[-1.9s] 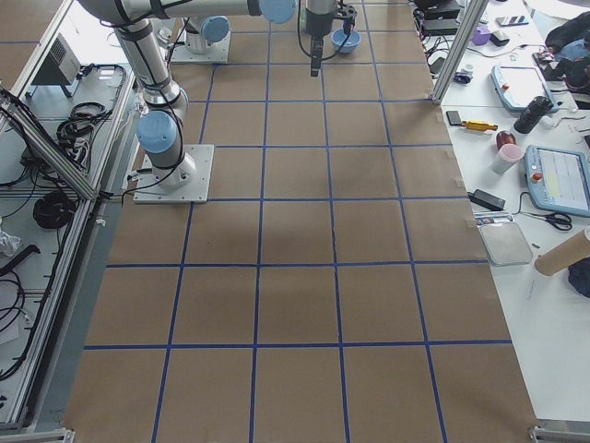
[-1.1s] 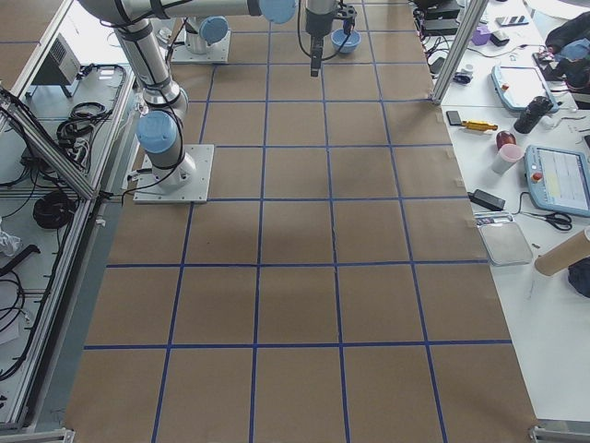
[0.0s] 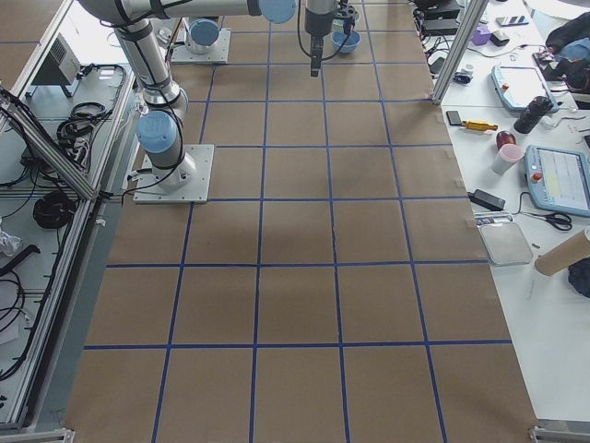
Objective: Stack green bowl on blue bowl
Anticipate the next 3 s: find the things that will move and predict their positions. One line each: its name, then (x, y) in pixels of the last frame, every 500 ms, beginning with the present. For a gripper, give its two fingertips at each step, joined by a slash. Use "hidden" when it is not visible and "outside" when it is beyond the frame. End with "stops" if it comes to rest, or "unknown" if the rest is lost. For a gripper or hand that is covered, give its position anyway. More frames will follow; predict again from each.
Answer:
green bowl: (346, 15) (346, 21) (346, 28) (346, 32) stops
right gripper: (344, 10)/(344, 6) (345, 17)/(345, 13) (345, 24)/(345, 20) outside outside outside outside

